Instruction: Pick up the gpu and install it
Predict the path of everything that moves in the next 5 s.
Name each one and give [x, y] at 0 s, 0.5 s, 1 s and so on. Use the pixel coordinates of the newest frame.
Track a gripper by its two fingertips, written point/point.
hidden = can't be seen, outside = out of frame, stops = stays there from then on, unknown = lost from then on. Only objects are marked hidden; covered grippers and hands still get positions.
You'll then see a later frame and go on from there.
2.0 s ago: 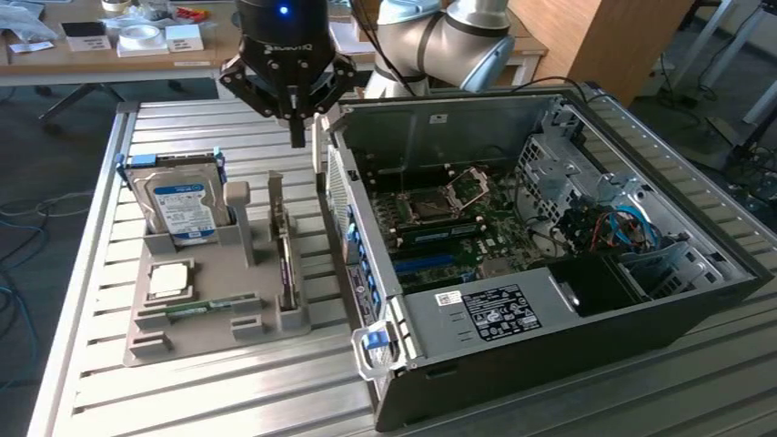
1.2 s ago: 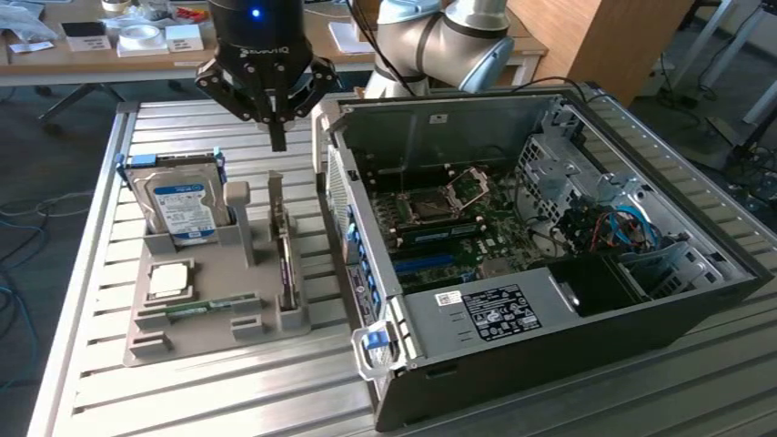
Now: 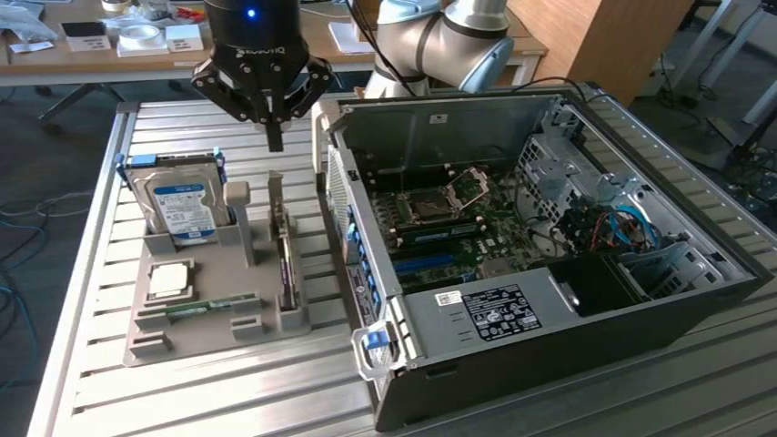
gripper: [276, 148]/[276, 148] [277, 152]/[276, 153] [278, 159]/[277, 159] [278, 164]/[278, 164] [278, 165]/[278, 165] [278, 165]/[278, 165] [278, 167]/[278, 167] [278, 171]/[278, 171] [277, 172]/[277, 172] stops

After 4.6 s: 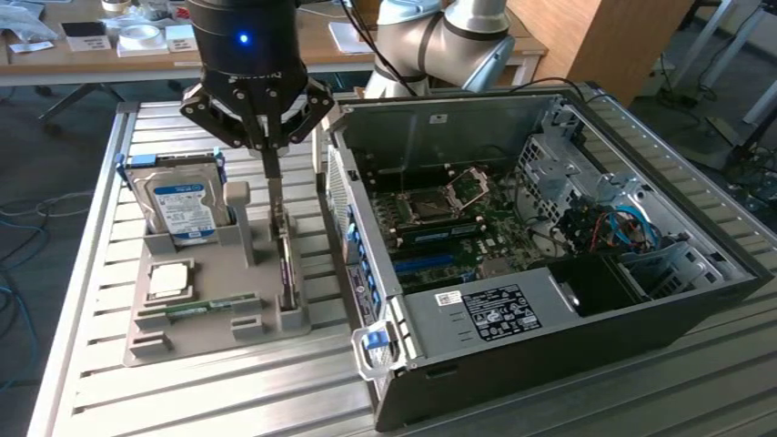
gripper: [274, 174]/[273, 174] [274, 176]/[273, 176] [274, 177]/[273, 177] [274, 177]/[273, 177] [276, 177]/[275, 177] [276, 177]/[275, 177] [276, 177]/[275, 177] [282, 177]/[269, 178] [291, 175]/[260, 178] stops

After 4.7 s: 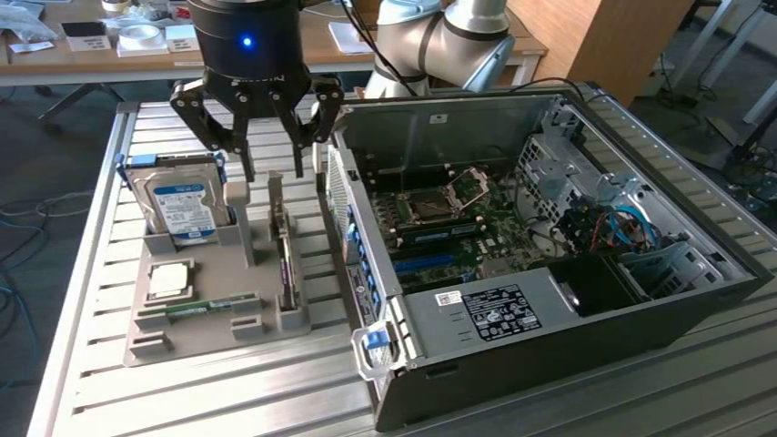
gripper: [297, 174]/[253, 178] [297, 178]/[254, 182] [298, 183]/[255, 187] [298, 188]/[256, 192] [298, 192]/[256, 196] [298, 192]/[257, 196] [299, 197]/[257, 201] stops

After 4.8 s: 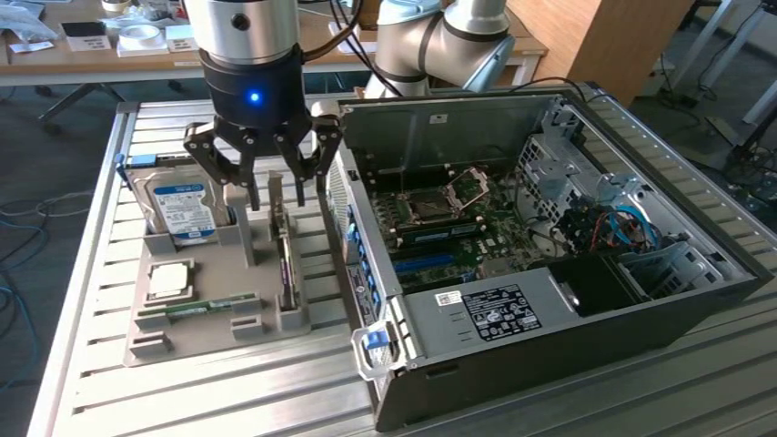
gripper: [299, 203]/[258, 206] [299, 204]/[259, 208] [299, 205]/[259, 209] [299, 205]/[259, 209] [300, 207]/[259, 211] [300, 207]/[259, 211] [300, 208]/[259, 212] [300, 209]/[260, 213] [300, 214]/[260, 218] [301, 219]/[261, 223] [301, 224]/[262, 228]

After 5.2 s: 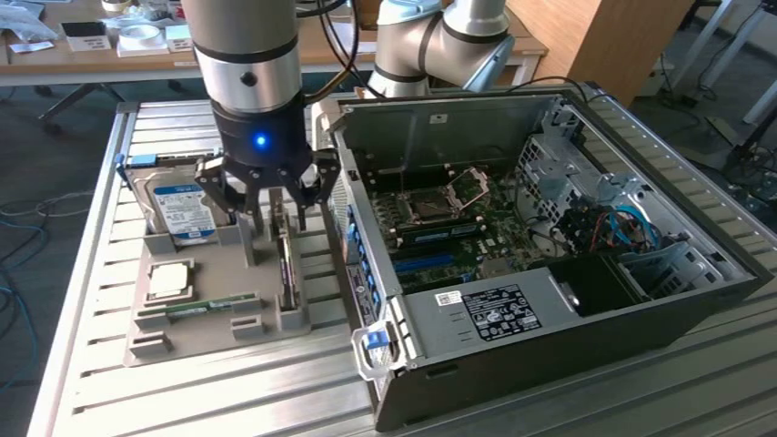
gripper: [301, 226]/[263, 230] [301, 227]/[263, 231] [301, 230]/[263, 234] [302, 234]/[264, 238] [302, 235]/[264, 239] [302, 235]/[264, 239] [302, 237]/[265, 241] [302, 238]/[265, 242] [302, 242]/[266, 246] [303, 246]/[266, 251] [302, 248]/[266, 253]

